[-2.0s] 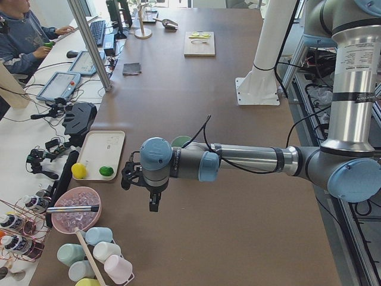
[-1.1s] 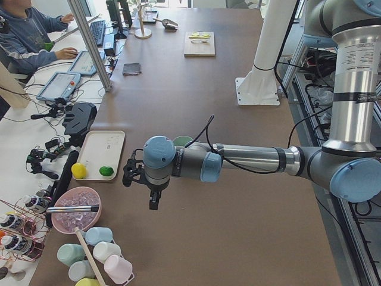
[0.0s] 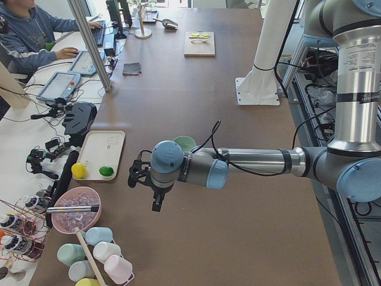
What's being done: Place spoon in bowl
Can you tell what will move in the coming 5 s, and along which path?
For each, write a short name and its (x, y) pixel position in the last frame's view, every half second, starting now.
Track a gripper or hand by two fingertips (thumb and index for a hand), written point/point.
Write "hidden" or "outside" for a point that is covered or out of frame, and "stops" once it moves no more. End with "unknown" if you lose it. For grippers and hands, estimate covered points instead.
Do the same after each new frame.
light green bowl: (184, 147) hidden hidden (184, 147) (184, 147) (183, 145) (176, 128) (177, 109) (186, 89) (192, 85) (196, 83)
hand on the right: (95, 28)/(102, 26) (95, 28)/(102, 26) (95, 27)/(102, 26) (94, 26)/(101, 25) (94, 26)/(100, 25) (93, 26)/(100, 24) (93, 26)/(100, 24) (93, 25)/(100, 24) (93, 24)/(99, 22) (86, 30)/(96, 29) (82, 35)/(95, 34)
robot's left gripper: (157, 205)/(162, 183) (160, 187)/(165, 167) (169, 168)/(171, 151) (176, 162)/(179, 148) (178, 163)/(181, 151) (180, 159)/(181, 155) (176, 146)/(176, 145) (178, 116)/(178, 116) (187, 97)/(187, 97) (195, 92)/(195, 91) (196, 90)/(196, 90)
robot's right gripper: (180, 5)/(180, 1) (180, 7)/(180, 3) (181, 12)/(181, 9) (183, 17)/(182, 14) (185, 20)/(183, 17) (185, 22)/(183, 18) (185, 25)/(183, 22) (188, 36)/(188, 32) (194, 40)/(193, 36) (196, 41)/(196, 36) (196, 42)/(196, 37)

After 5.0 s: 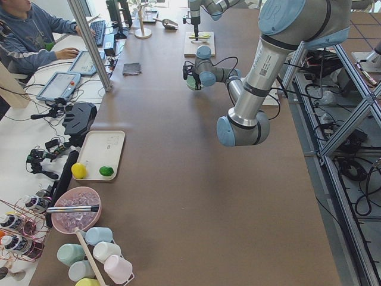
white spoon: (199, 41) hidden hidden hidden (198, 37) (191, 55) (195, 69) (195, 75) (193, 81) stops
hand on the right: (82, 35)/(95, 34) (88, 30)/(98, 28) (93, 25)/(101, 21) stops
robot's left gripper: (196, 90)/(196, 90) (196, 88)/(195, 82) (192, 84)/(191, 72) (189, 86)/(188, 73) (185, 94)/(186, 81) (173, 128)/(179, 114) (163, 150)/(170, 135) (163, 152)/(171, 138) (164, 155)/(171, 140) (160, 169)/(169, 153) (156, 195)/(166, 177)
robot's right gripper: (196, 42)/(196, 37) (197, 42)/(196, 38) (197, 43)/(197, 39) (197, 42)/(197, 41) (194, 44)/(194, 43) (187, 56)/(187, 55) (190, 70)/(191, 69) (190, 75)/(192, 73) (185, 68)/(189, 63) (181, 40)/(182, 36) (182, 16)/(181, 11)

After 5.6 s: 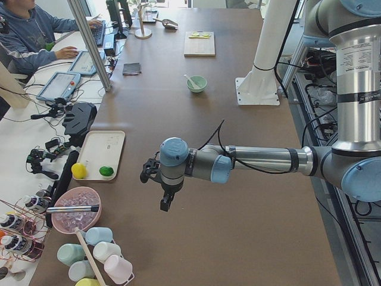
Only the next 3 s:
green-handled reacher stick: (67, 33) (67, 33) (67, 33) (64, 33) (49, 27) (43, 27) (40, 29)
hand on the left: (73, 49)/(78, 49) (64, 49)/(68, 50) (55, 49)/(59, 50) (47, 48)/(51, 50) (46, 44)/(50, 46) (44, 44)/(49, 47) (43, 47)/(47, 50)
hand on the right: (95, 26)/(102, 24) (94, 25)/(102, 23) (94, 25)/(102, 22) (89, 24)/(95, 21) (51, 20)/(47, 18) (40, 22)/(33, 20) (40, 27)/(33, 24)
robot's left gripper: (167, 207)/(175, 187) (171, 202)/(174, 181) (171, 200)/(174, 179) (171, 194)/(174, 174) (171, 194)/(173, 173) stops

